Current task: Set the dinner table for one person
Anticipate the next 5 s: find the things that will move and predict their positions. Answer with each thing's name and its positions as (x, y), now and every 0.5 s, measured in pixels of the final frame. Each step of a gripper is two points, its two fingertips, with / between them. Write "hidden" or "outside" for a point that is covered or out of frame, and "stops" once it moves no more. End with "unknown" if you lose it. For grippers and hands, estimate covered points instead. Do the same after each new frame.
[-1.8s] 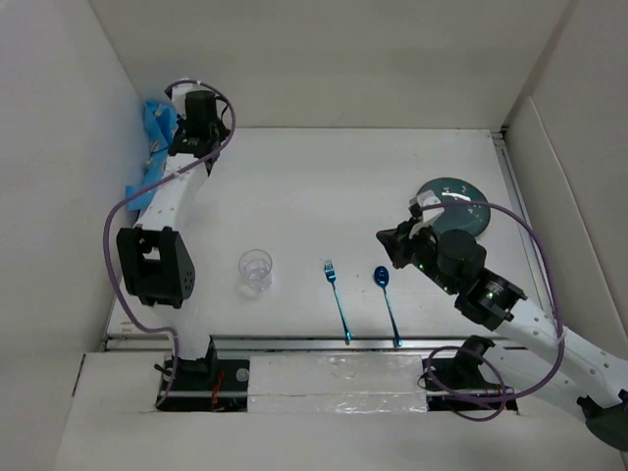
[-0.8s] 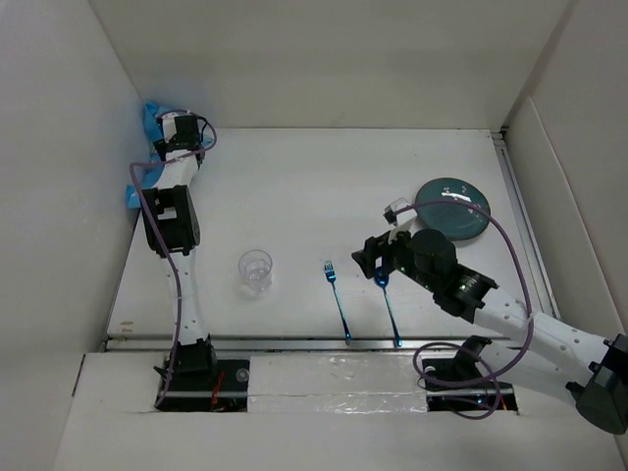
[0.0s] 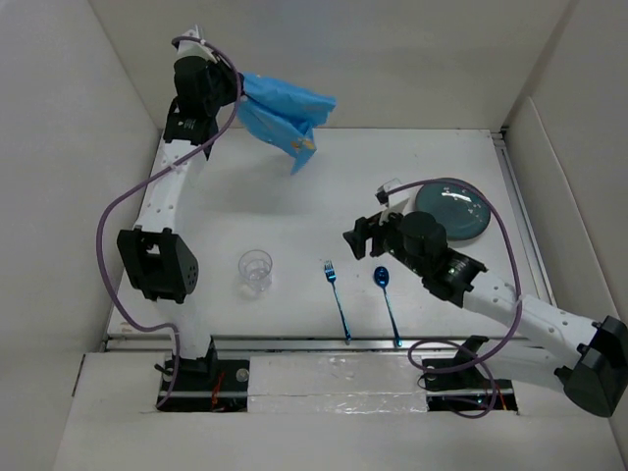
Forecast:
blue patterned placemat: (283, 116) (272, 162) (266, 170) (265, 172) (265, 172) (266, 171) (279, 134) (294, 155) (303, 153) (306, 144) (306, 162)
robot's left gripper: (240, 77)/(243, 76) (283, 134)/(295, 131) (272, 149)/(293, 145) (179, 177)/(196, 159) (194, 190)/(205, 176) (201, 171)/(203, 168) (269, 44)/(272, 42) (261, 24)/(264, 23) (233, 55)/(236, 53) (224, 51)/(227, 50) (220, 122)/(239, 107)
robot's right gripper: (344, 232)/(367, 220) (352, 222)/(367, 217) (351, 222)/(351, 222) (349, 229)/(353, 228) (342, 235)/(352, 230) (328, 231)/(341, 225) (335, 205)/(354, 198) (335, 204)/(360, 196) (340, 180)/(340, 180) (372, 145)/(372, 145) (366, 173)/(384, 169)

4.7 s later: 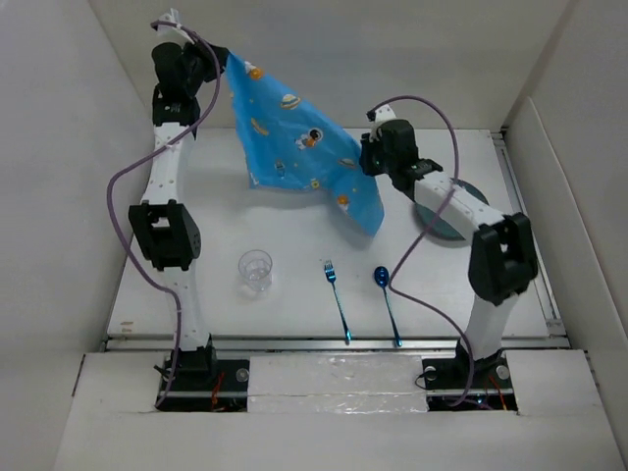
blue patterned placemat: (302, 147) (309, 174) (309, 174) (309, 174) (309, 174) (304, 176) (280, 192) (279, 193) (279, 193) (285, 187) (304, 171)
robot's left gripper: (224, 51)/(227, 50) (213, 148)/(216, 146) (213, 200)/(229, 191) (220, 224)/(236, 209) (231, 216)/(240, 204) (229, 201)/(231, 199) (207, 159)/(209, 157) (211, 161)/(213, 158) (213, 161)/(215, 159) (213, 161)/(215, 158) (193, 106)/(195, 103)
robot's right gripper: (362, 160)/(366, 159) (378, 188)/(378, 188) (381, 210)/(387, 209) (377, 212)/(384, 210) (375, 214)/(382, 213) (374, 216)/(385, 213) (371, 237)/(386, 236) (349, 253)/(363, 251) (345, 245)/(358, 243) (352, 238)/(352, 238) (401, 152)/(401, 152)

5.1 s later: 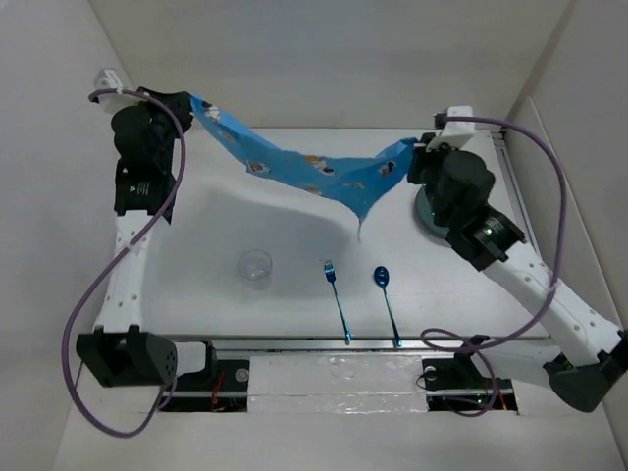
blue patterned placemat: (306, 169) (308, 165) (322, 109) (322, 162) (322, 181) (322, 186) (323, 195) stops
dark green plate: (452, 208) (452, 208) (452, 208) (452, 208) (452, 208) (452, 208) (452, 208) (451, 208) (451, 207) (447, 199) (353, 197)
robot's left gripper: (184, 95)/(187, 92) (201, 92)/(203, 89) (204, 85)/(206, 83) (227, 185)/(229, 183) (226, 203)/(228, 200) (211, 181)/(218, 171) (218, 171)/(225, 164) (252, 198)/(259, 194) (257, 201)/(264, 198) (258, 202)/(265, 199) (256, 191)/(258, 190)
robot's right gripper: (416, 142)/(416, 142) (435, 127)/(435, 127) (437, 96)/(437, 96) (414, 193)/(414, 193) (412, 204)/(412, 204) (419, 201)/(431, 202) (462, 222)/(480, 233) (468, 229)/(480, 247) (468, 227)/(468, 227) (497, 191)/(497, 192) (371, 199)/(371, 199)

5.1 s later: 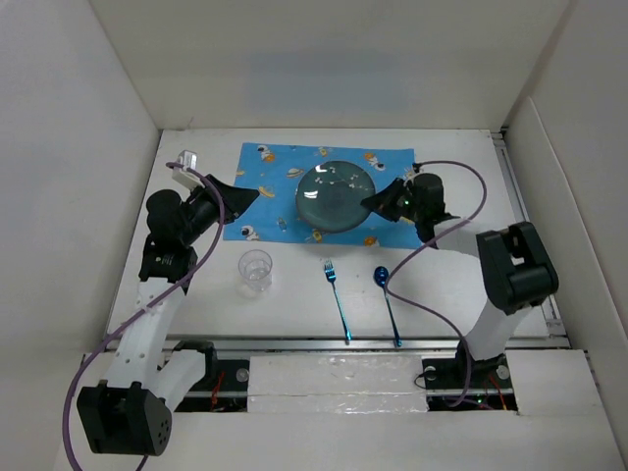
dark green plate: (335, 196) (322, 194) (313, 193) stops
clear plastic cup: (255, 270) (255, 270) (255, 270) (255, 270) (255, 270) (257, 264) (330, 201) (402, 142) (403, 154) stops
robot's left gripper: (256, 191)/(258, 190) (257, 191)/(259, 191) (256, 192)/(262, 190) (255, 191)/(257, 191) (224, 166)/(238, 164) (216, 168)/(232, 165) (230, 178)/(244, 176) (237, 179)/(251, 177) (238, 179)/(252, 178) (240, 179)/(253, 177) (245, 180)/(250, 179)
robot's right gripper: (363, 200)/(364, 200) (341, 193)/(342, 193) (338, 186)/(347, 195) (358, 199)/(358, 199) (266, 242)/(284, 229) (267, 252)/(267, 252) (355, 146)/(356, 146) (415, 140)/(415, 140) (418, 151)/(419, 151) (412, 156)/(424, 159) (420, 142)/(420, 142)

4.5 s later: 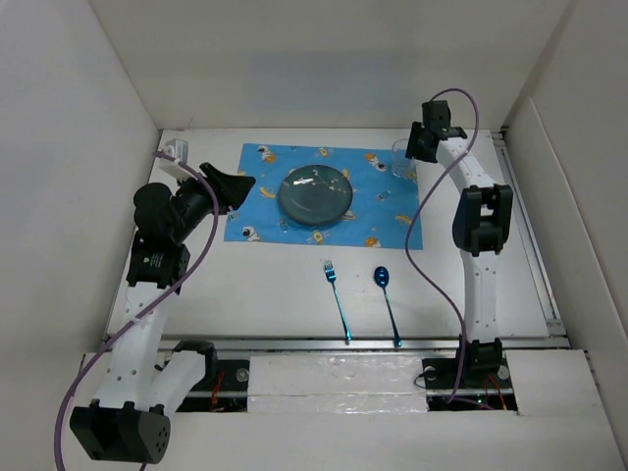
metallic blue fork: (337, 299) (337, 299) (337, 299) (332, 297) (311, 284) (280, 244) (251, 209) (255, 208) (259, 206) stops
robot's left gripper: (240, 179)/(253, 177) (246, 180)/(249, 179) (243, 179)/(252, 178) (243, 180)/(252, 179) (233, 179)/(246, 175) (221, 180)/(236, 172) (226, 180)/(241, 172) (228, 181)/(242, 173) (230, 181)/(244, 174) (244, 178)/(246, 178) (242, 179)/(251, 178)
robot's right gripper: (412, 156)/(425, 159) (412, 151)/(412, 151) (336, 301)/(347, 295) (333, 297)/(339, 295) (307, 275)/(307, 275) (255, 200)/(255, 200) (255, 201)/(255, 201) (263, 203)/(263, 203) (257, 199)/(268, 202) (315, 223)/(315, 223) (384, 310)/(402, 314)

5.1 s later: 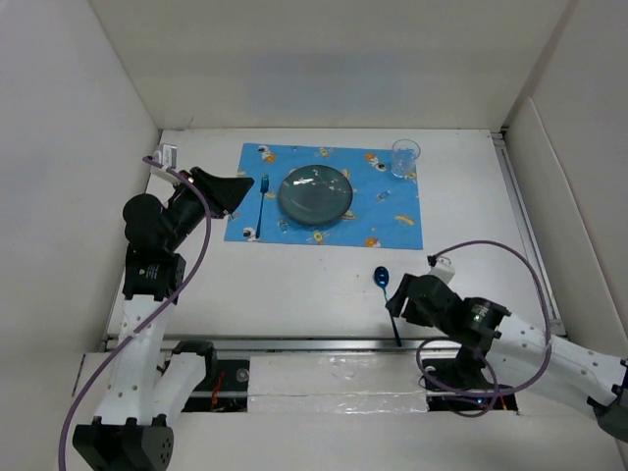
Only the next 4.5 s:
metallic blue spoon: (388, 303) (388, 303) (381, 303) (363, 307) (373, 300) (374, 234) (371, 199) (373, 197) stops
robot's right gripper: (388, 304)/(407, 310) (386, 294)/(402, 295) (374, 297)/(382, 298) (361, 300)/(363, 300) (370, 300)/(370, 300) (382, 217)/(382, 217) (369, 189)/(369, 189) (375, 191)/(375, 191) (379, 194)/(383, 194) (386, 172)/(386, 172)

